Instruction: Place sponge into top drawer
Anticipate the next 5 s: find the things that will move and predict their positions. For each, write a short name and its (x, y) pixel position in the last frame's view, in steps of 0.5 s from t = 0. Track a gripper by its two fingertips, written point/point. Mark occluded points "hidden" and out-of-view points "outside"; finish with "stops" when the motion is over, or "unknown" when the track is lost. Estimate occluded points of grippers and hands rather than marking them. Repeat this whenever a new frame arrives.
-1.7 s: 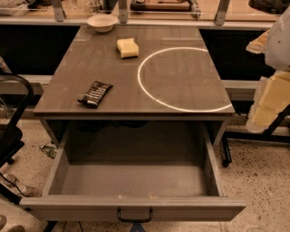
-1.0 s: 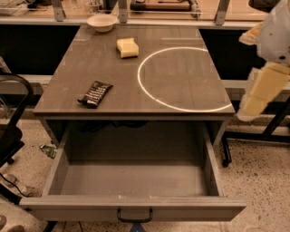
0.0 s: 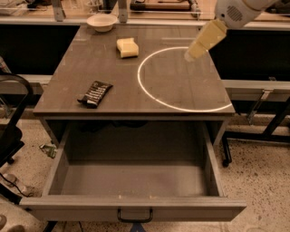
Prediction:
robot gripper: (188, 58)/(217, 6) (170, 44)/(199, 4) (160, 35)/(191, 2) (154, 30)/(187, 2) (150, 30)/(182, 3) (128, 35)/(157, 9) (117, 44)/(144, 19) (111, 51)/(136, 28) (109, 53)/(133, 30) (106, 50)/(130, 29) (107, 51)/(129, 29)

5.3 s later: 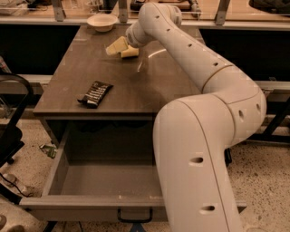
yellow sponge: (128, 48) (128, 47) (128, 46) (129, 43) (135, 34) (147, 25) (168, 14) (186, 26) (197, 59) (206, 76) (212, 91)
robot gripper: (108, 52)/(130, 31) (113, 54)/(129, 37) (116, 52)/(127, 39) (121, 48)/(128, 37) (127, 39)/(134, 27) (139, 30)/(145, 18) (159, 21)/(165, 6) (178, 34)/(184, 17) (189, 69)/(196, 52) (199, 88)/(205, 69) (205, 104)/(210, 84)

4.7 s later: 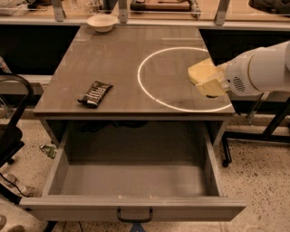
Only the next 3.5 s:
yellow sponge: (206, 76) (215, 98) (227, 140) (208, 154) (189, 169) (175, 160) (167, 159) (167, 159)
robot gripper: (198, 88)/(204, 69) (208, 113)/(214, 91) (222, 157)/(227, 131) (207, 170)/(208, 144) (192, 184)/(190, 157) (177, 174)/(175, 149) (168, 172)/(169, 149) (169, 172)/(169, 149)

